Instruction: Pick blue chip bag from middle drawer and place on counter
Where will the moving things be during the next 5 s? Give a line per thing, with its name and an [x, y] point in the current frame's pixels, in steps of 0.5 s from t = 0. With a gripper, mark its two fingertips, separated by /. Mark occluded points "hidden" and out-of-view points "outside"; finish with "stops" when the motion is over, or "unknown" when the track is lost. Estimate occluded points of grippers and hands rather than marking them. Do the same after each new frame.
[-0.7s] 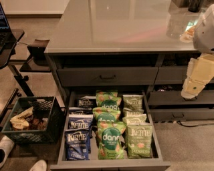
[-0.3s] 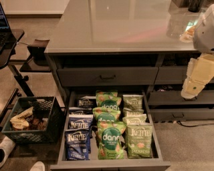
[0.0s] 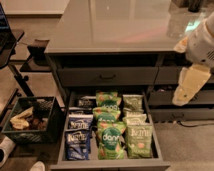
robot gripper: [177, 104]/[175, 49] [151, 122]/[152, 73] [133, 132]/[136, 85] [123, 139]/[126, 93] [112, 144]/[115, 101] [103, 147]/[107, 108] [100, 147]/[105, 111] [97, 147]/[102, 113] [90, 149]/[98, 116] [85, 151]/[94, 119] [83, 155]/[91, 122]

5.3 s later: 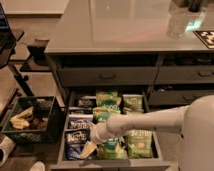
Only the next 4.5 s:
blue chip bag: [77, 145] [77, 145] [77, 145] [77, 145] [76, 145] [76, 146] [77, 146] [79, 143] [82, 132] [88, 122]
robot gripper: [81, 157]/[89, 125] [80, 157]/[89, 125] [79, 157]/[88, 125] [78, 155]/[86, 126] [78, 149]/[84, 129] [78, 145]/[83, 133] [79, 144]/[83, 134] [80, 140]/[84, 132] [84, 130]/[87, 123] [91, 118]/[94, 112]

